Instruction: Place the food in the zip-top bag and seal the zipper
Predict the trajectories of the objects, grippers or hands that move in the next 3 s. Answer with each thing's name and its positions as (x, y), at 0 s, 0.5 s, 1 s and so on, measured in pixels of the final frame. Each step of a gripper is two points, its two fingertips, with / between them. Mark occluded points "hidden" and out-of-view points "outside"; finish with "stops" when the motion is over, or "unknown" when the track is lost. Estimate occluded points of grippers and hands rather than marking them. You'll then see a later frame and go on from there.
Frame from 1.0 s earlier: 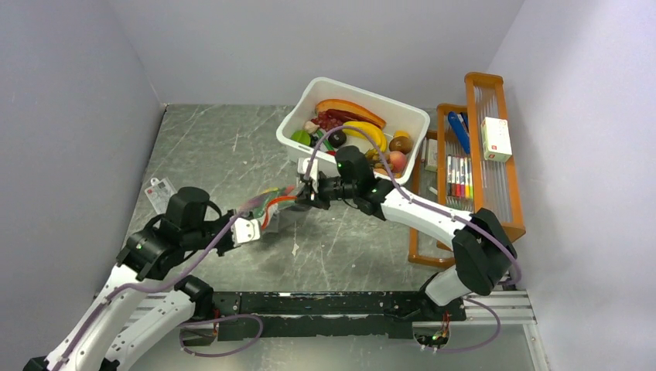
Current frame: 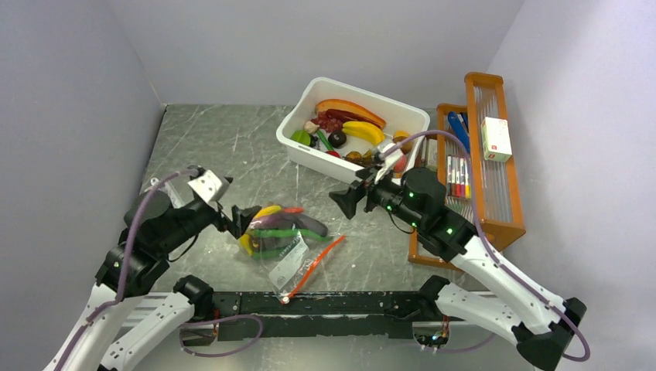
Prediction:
robot's left gripper: (234, 178)/(261, 205) (224, 185)/(255, 182) (231, 246)/(253, 230) (259, 218)/(276, 207) (236, 172)/(265, 162) (202, 158)/(237, 155) (217, 176)/(249, 176)
robot's right gripper: (330, 192)/(355, 172) (351, 171)/(382, 168) (341, 177)/(372, 170) (338, 182)/(368, 173) (340, 172)/(371, 171) (351, 156)/(382, 158) (352, 158)/(384, 161)

